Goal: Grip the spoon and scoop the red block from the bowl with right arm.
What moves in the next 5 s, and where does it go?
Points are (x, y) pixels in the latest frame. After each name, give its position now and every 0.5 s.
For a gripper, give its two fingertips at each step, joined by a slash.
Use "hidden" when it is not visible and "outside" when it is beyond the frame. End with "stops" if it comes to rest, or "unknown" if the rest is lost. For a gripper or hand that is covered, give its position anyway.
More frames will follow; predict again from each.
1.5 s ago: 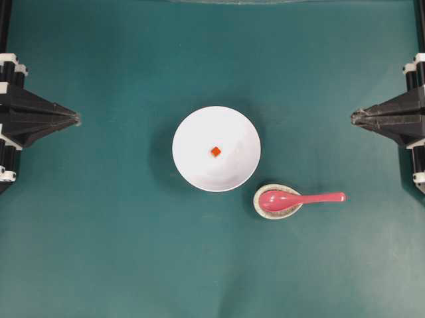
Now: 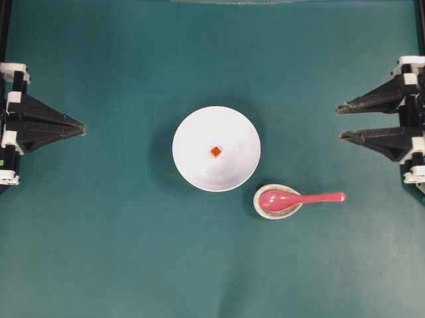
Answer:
pink-red soup spoon: (299, 199) (299, 199) (299, 199) (299, 199) (299, 199) (299, 199) (299, 199) (299, 199) (299, 199) (298, 200) (298, 187)
robot's right gripper: (345, 146)/(341, 100) (328, 172)/(324, 131) (324, 203)/(316, 165) (322, 206)/(316, 171) (314, 216)/(310, 181) (311, 216)/(308, 182) (314, 215)/(310, 181) (314, 215)/(310, 181) (313, 212)/(309, 185) (312, 210)/(310, 187) (311, 213)/(308, 189)

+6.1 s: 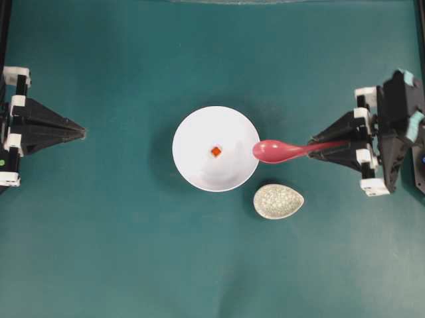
pink-red soup spoon: (298, 150) (288, 143) (269, 153) (251, 156) (248, 154) (238, 150) (225, 146) (213, 142) (208, 140) (211, 139) (211, 136)
small red block: (216, 152) (216, 152) (216, 152) (216, 152) (215, 151) (210, 151) (200, 148) (188, 144) (186, 143) (187, 143) (184, 140)
robot's right gripper: (313, 160)/(313, 134) (304, 150)/(305, 125) (277, 162)/(278, 137) (262, 162)/(263, 138) (258, 156)/(259, 133) (248, 154)/(250, 131) (230, 150)/(232, 127) (220, 147)/(222, 124) (212, 144)/(215, 121) (214, 143)/(217, 120) (217, 145)/(221, 121)

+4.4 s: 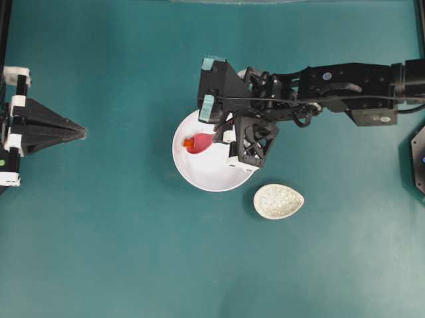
pink-red soup spoon: (211, 139) (211, 137) (211, 133) (228, 141) (249, 141) (243, 145) (237, 141) (234, 137) (239, 133) (246, 128) (247, 125)
small red block: (188, 143) (185, 141) (181, 135) (196, 141) (217, 140) (211, 143) (205, 138) (201, 133) (210, 130) (219, 125) (219, 123)
robot's left gripper: (83, 123)/(82, 129) (83, 123)/(82, 129) (82, 123)/(82, 129) (82, 122)/(81, 128) (81, 124)/(81, 130) (80, 123)/(79, 129) (79, 125)/(79, 130) (78, 124)/(78, 130) (78, 124)/(77, 130) (73, 122)/(73, 128) (73, 122)/(73, 128)
robot's right gripper: (214, 144)/(218, 121) (216, 145)/(220, 121) (219, 142)/(223, 118) (236, 151)/(239, 127) (263, 153)/(266, 129) (252, 157)/(256, 135) (248, 152)/(252, 129) (247, 148)/(250, 124) (250, 146)/(253, 121) (262, 136)/(265, 110) (260, 137)/(263, 110)

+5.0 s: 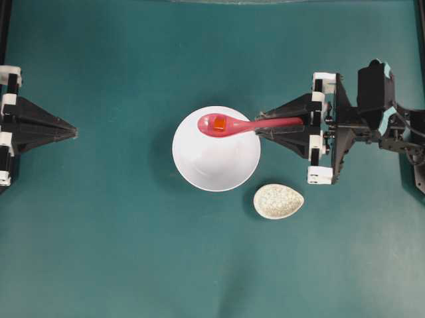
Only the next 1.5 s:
pink-red soup spoon: (247, 125) (246, 120) (247, 115) (247, 116)
small red block: (219, 123) (219, 117) stops
robot's right gripper: (260, 137)/(263, 110) (259, 130)/(263, 103) stops

